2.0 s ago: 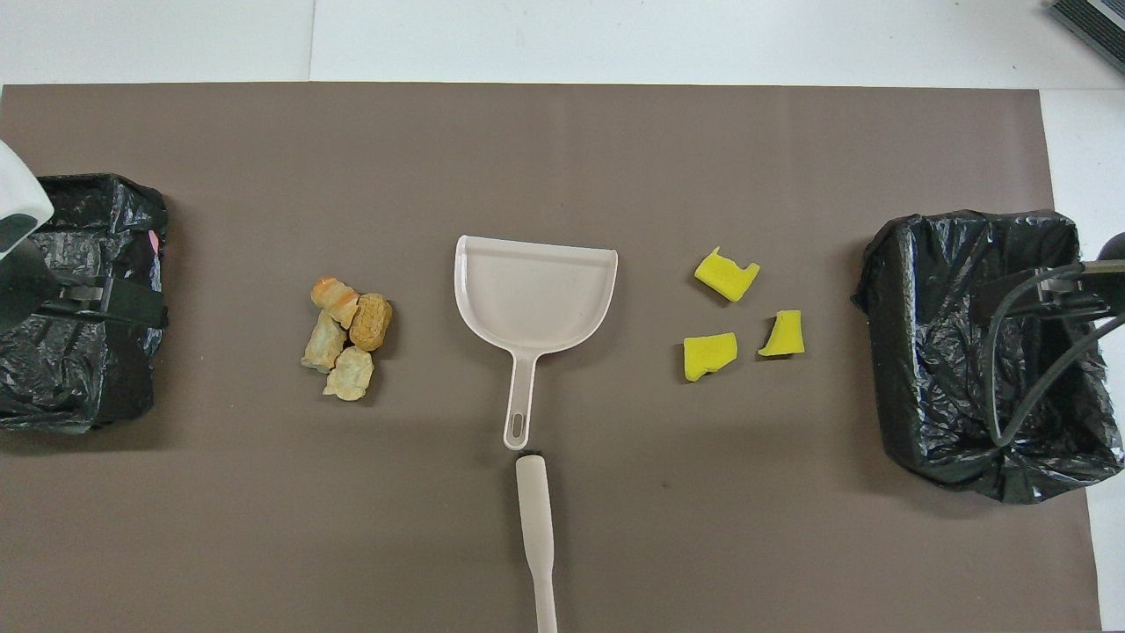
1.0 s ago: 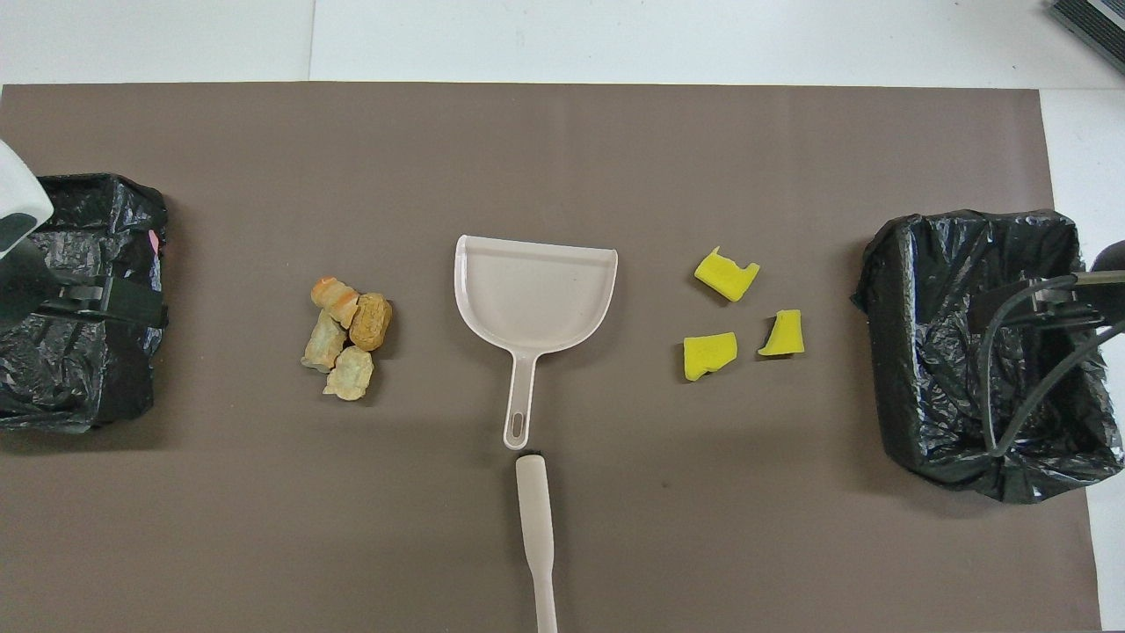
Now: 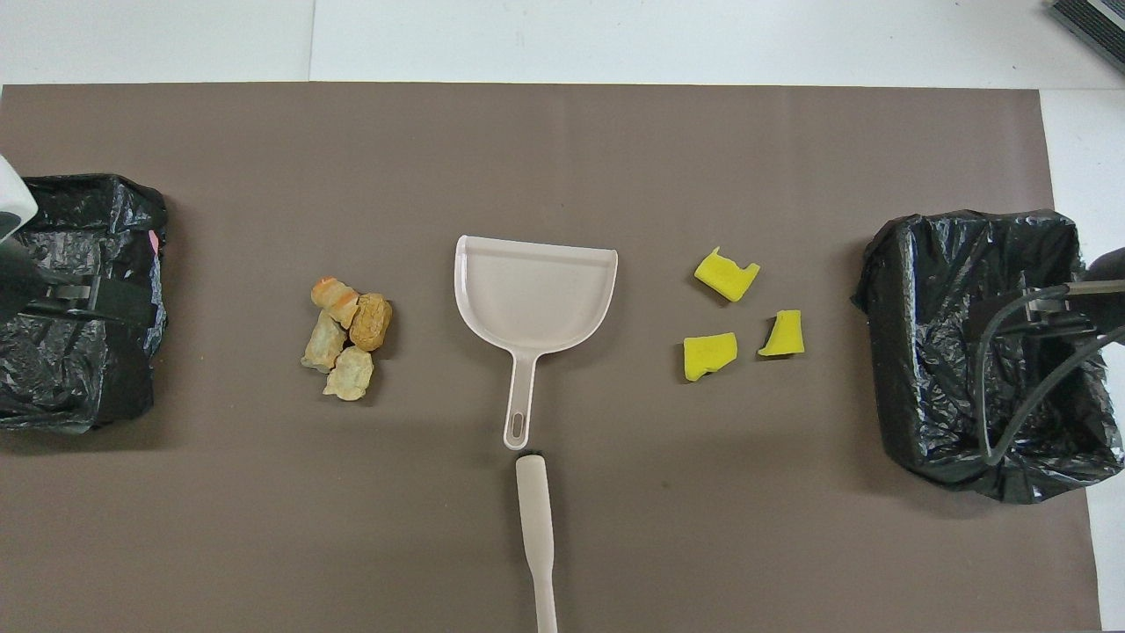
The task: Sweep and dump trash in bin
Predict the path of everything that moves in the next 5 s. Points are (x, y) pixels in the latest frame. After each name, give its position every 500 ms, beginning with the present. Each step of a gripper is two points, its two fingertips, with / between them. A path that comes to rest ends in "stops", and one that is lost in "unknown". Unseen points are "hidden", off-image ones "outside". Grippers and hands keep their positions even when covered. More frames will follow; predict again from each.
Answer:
robot's left gripper: (145, 313)/(46, 307) (124, 312)/(23, 309) (123, 321)/(22, 318) (130, 339)/(29, 335) (262, 437)/(175, 421) (406, 512)/(324, 495) (533, 568)/(460, 558) (572, 589)/(504, 582) (579, 593)/(514, 586) (577, 598)/(513, 591) (554, 596)/(532, 594)
robot's right gripper: (1064, 328)/(971, 330) (1059, 330)/(967, 332) (1049, 333)/(957, 336) (1045, 334)/(954, 337) (1036, 334)/(944, 339) (1034, 342)/(942, 347) (1030, 349)/(940, 355) (1029, 352)/(939, 358) stops

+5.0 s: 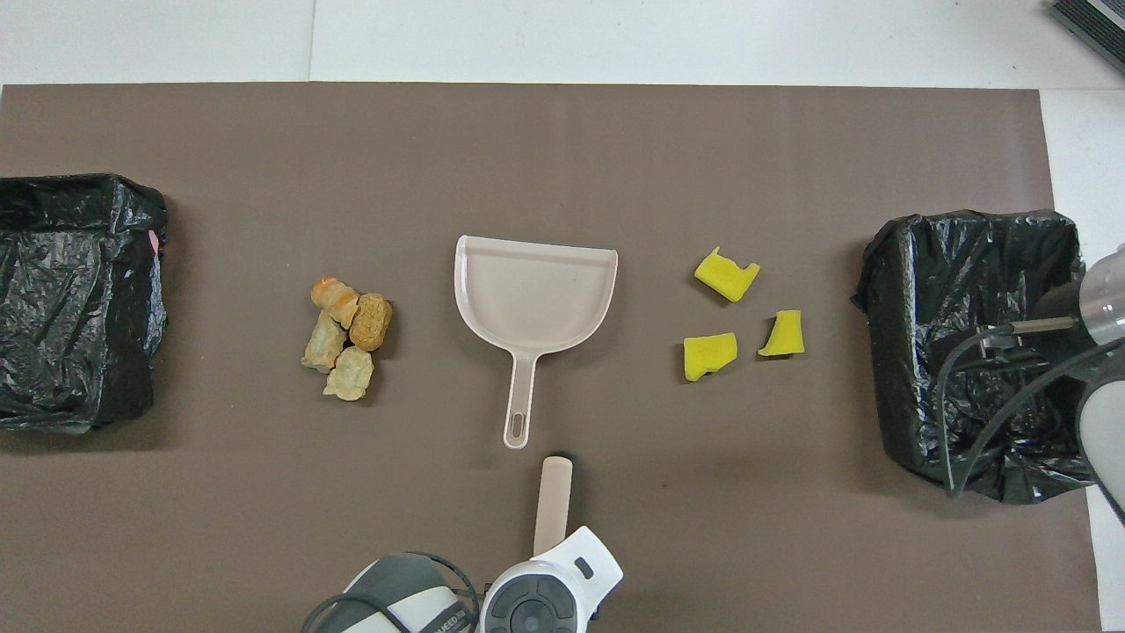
beige dustpan: (534, 316) (534, 316) (534, 316) (534, 316) (534, 316) (536, 316) (545, 309) (544, 304) (547, 320) (568, 325) (568, 328)
beige hand brush: (548, 552) (536, 559) (464, 543) (305, 449) (175, 387) (152, 357) (144, 357) (146, 360) (153, 360) (191, 373) (247, 382)
robot's left gripper: (554, 596)/(532, 594) (542, 603)/(523, 601) (481, 583)/(460, 585) (306, 487)/(286, 487) (171, 430)/(150, 427) (143, 400)/(122, 396) (135, 401)/(113, 397) (137, 401)/(115, 397) (142, 402)/(120, 398) (182, 408)/(162, 403) (241, 421)/(222, 419)
robot's right gripper: (1026, 359)/(936, 365) (1013, 354)/(924, 360) (861, 330)/(778, 330) (694, 339)/(621, 330) (566, 385)/(498, 375) (542, 389)/(486, 381) (543, 378)/(521, 374) (585, 366)/(561, 371) (598, 367)/(581, 383) (647, 326)/(642, 348) (640, 313)/(640, 335)

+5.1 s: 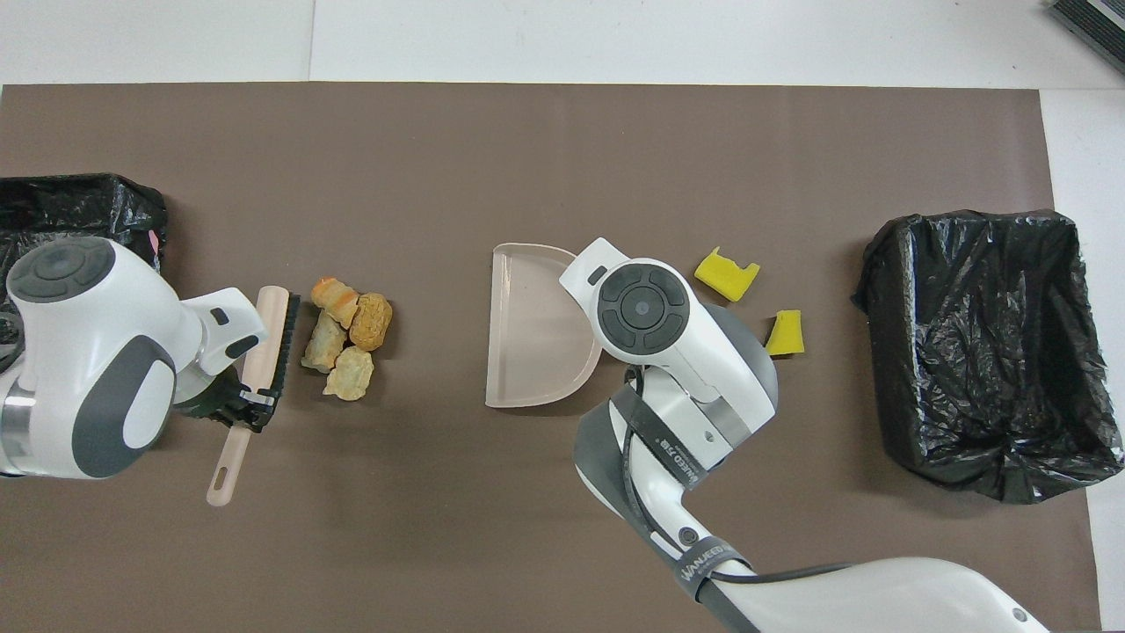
beige dustpan: (566, 329) (540, 338) (534, 339) (531, 338) (533, 335) (538, 334) (542, 345) (545, 357) stops
beige hand brush: (257, 383) (264, 390) (269, 392) (323, 380) (389, 386) (449, 392) (454, 382) (455, 368) (351, 321) (290, 285) (321, 290)
striped bread piece: (336, 299) (336, 299) (336, 299) (358, 274) (366, 266) (367, 267) (367, 267) (367, 267) hidden (367, 267) (377, 269)
golden brown nugget: (371, 322) (371, 322) (371, 322) (383, 325) (457, 325) (527, 324) hidden hidden hidden hidden hidden
pale bread wedge: (323, 341) (323, 341) (323, 341) (351, 331) (419, 337) (483, 345) hidden hidden hidden hidden hidden
small bread chunk: (350, 373) (350, 373) (350, 373) (371, 380) (432, 370) (486, 357) (489, 374) (483, 390) stops
robot's left gripper: (255, 421)/(236, 419) (268, 426)/(249, 427) (280, 424)/(262, 427) (334, 413)/(316, 415) (389, 424)/(371, 424) (458, 427)/(441, 428) (486, 420)/(468, 422) (469, 403)/(451, 405) (363, 365)/(345, 366) (276, 313)/(257, 311) (315, 329)/(298, 325)
robot's right gripper: (637, 311)/(637, 332) (610, 314)/(612, 335) (607, 314)/(609, 335) (607, 322)/(607, 343) (607, 327)/(605, 348) (608, 330)/(606, 351) (617, 349)/(616, 371) stops

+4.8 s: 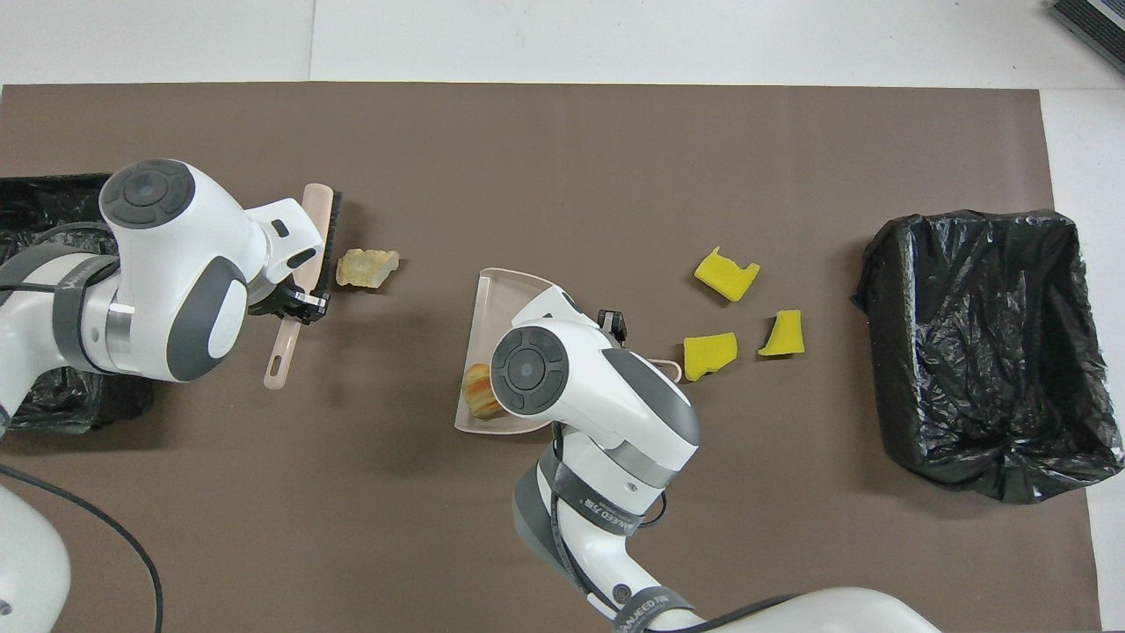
beige dustpan: (545, 357) (545, 357) (545, 357) (545, 357) (545, 357) (575, 335) (613, 311) (733, 282) (896, 280) (1031, 295) (1088, 326)
beige hand brush: (306, 276) (343, 311) (437, 344) (459, 352) (410, 327) (382, 313) (359, 306) (421, 379) (514, 450) (551, 495) (556, 504)
striped bread piece: (367, 267) (392, 271) (487, 301) (510, 301) (498, 302) (528, 277) (567, 250) (672, 224) (821, 227) (935, 245) (942, 288)
golden brown nugget: hidden hidden hidden hidden hidden hidden hidden (747, 263) (906, 260) (1023, 268) (1023, 288)
pale bread wedge: hidden hidden hidden hidden hidden hidden (592, 315) (716, 291) (880, 292) (1001, 306) (1018, 340)
small bread chunk: (483, 390) (483, 390) (483, 390) (483, 390) (483, 390) (512, 367) (549, 343) (671, 328) (834, 335) (951, 352) (946, 386)
robot's left gripper: (305, 315)/(287, 311) (341, 348)/(324, 344) (428, 380)/(412, 374) (451, 388)/(435, 382) (401, 364)/(385, 358) (379, 355)/(362, 349) (350, 341)/(333, 335) (409, 405)/(391, 403) (536, 484)/(517, 483) (559, 525)/(540, 525) (564, 539)/(546, 538)
robot's right gripper: (620, 353)/(618, 375) (620, 353)/(618, 375) (621, 354)/(618, 375) (621, 354)/(618, 376) (622, 354)/(618, 375) (624, 350)/(620, 372) (698, 313)/(693, 336) (832, 267)/(832, 292) (1021, 249)/(1024, 277) outside outside

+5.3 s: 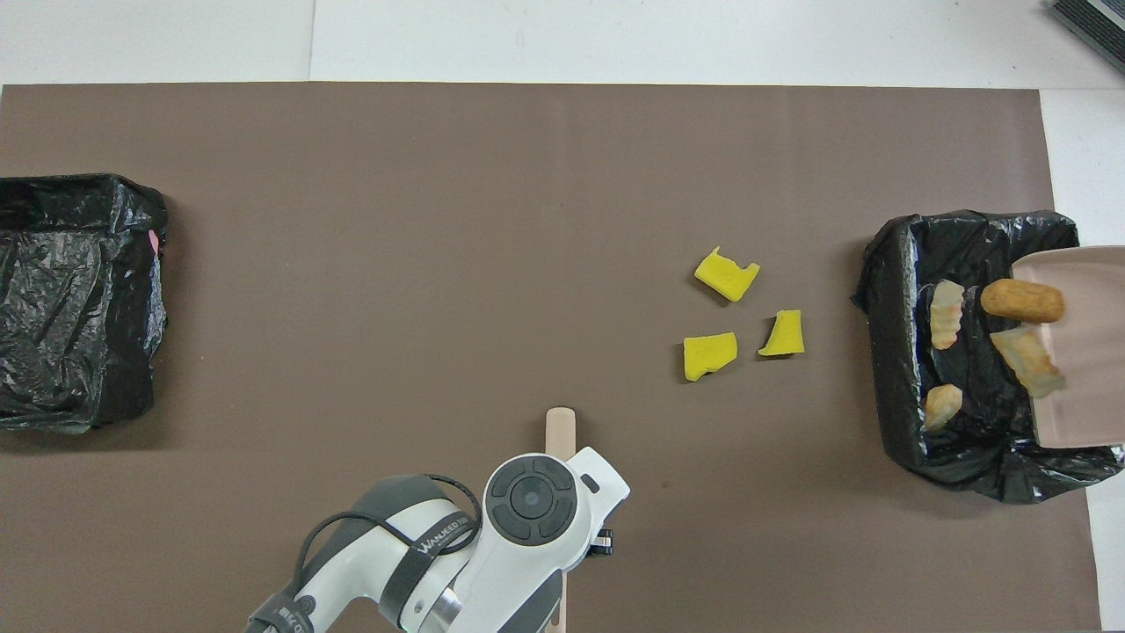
beige dustpan: (1122, 345) (1123, 352) (1108, 336) (1013, 287) (870, 246) (710, 241) (578, 273) (554, 280) stops
striped bread piece: (946, 313) (928, 336) (928, 336) hidden hidden hidden (928, 336) stops
golden brown nugget: (1023, 301) (967, 308) (967, 308) hidden hidden (967, 308) stops
pale bread wedge: (1028, 360) (995, 383) (995, 383) (995, 383) hidden (995, 383) stops
robot's left gripper: (567, 546)/(549, 545) (581, 547)/(534, 545) (584, 519)/(514, 521) (475, 401)/(404, 405) (314, 320)/(236, 315) (178, 300)/(91, 293) (106, 305)/(6, 300) (70, 332)/outside stops
robot's right gripper: outside outside outside outside (954, 317)/(932, 334) (751, 330)/(727, 337) (589, 348)/(567, 350) (580, 331)/(541, 332) (623, 302)/(551, 300) (644, 387)/(568, 385) (638, 525)/(563, 519)

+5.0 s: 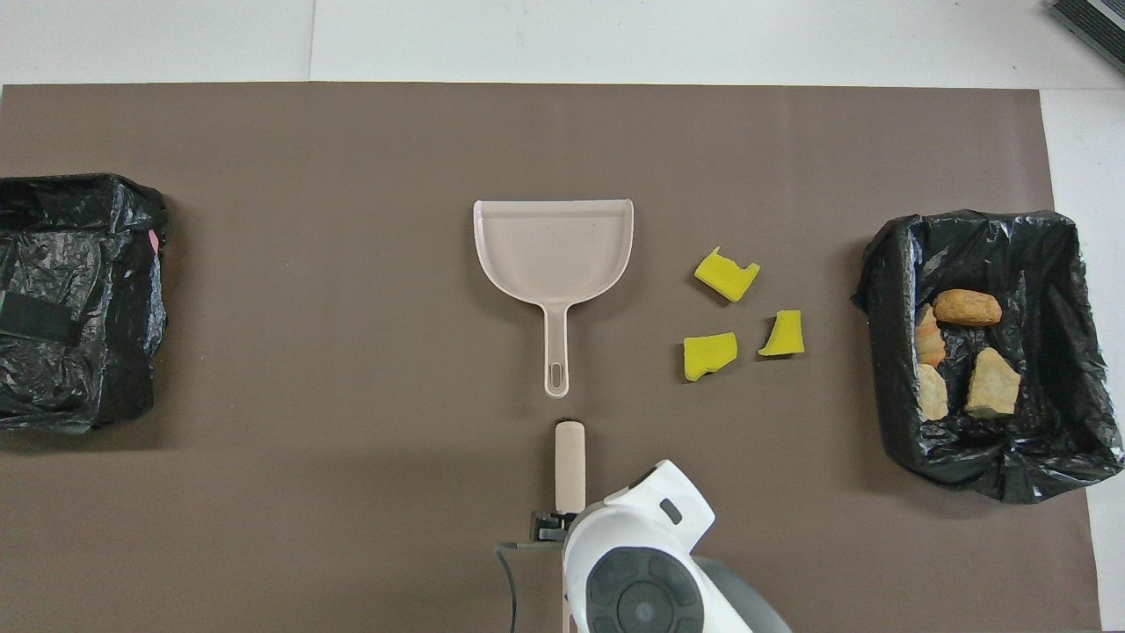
beige hand brush: (569, 519) (569, 519) (569, 519) (569, 519) (578, 519) (633, 495) (701, 466) (807, 428) (854, 396) (827, 378) (821, 378)
robot's left gripper: (66, 332)/outside (66, 332)/outside (66, 332)/outside (66, 332)/outside (66, 332)/outside (68, 333)/outside (222, 339)/(128, 324) (464, 302)/(383, 300) (556, 308)/(487, 312) (591, 343)/(527, 345) (584, 342)/(535, 343)
robot's right gripper: (638, 528)/(563, 522) (625, 580)/(554, 576) (614, 584)/(551, 581) (604, 583)/(562, 581) (589, 580)/(570, 579) (596, 569)/(576, 567) (700, 528)/(679, 523) (815, 478)/(794, 474) (868, 447)/(848, 445) (845, 429)/(826, 430) (844, 429)/(825, 431)

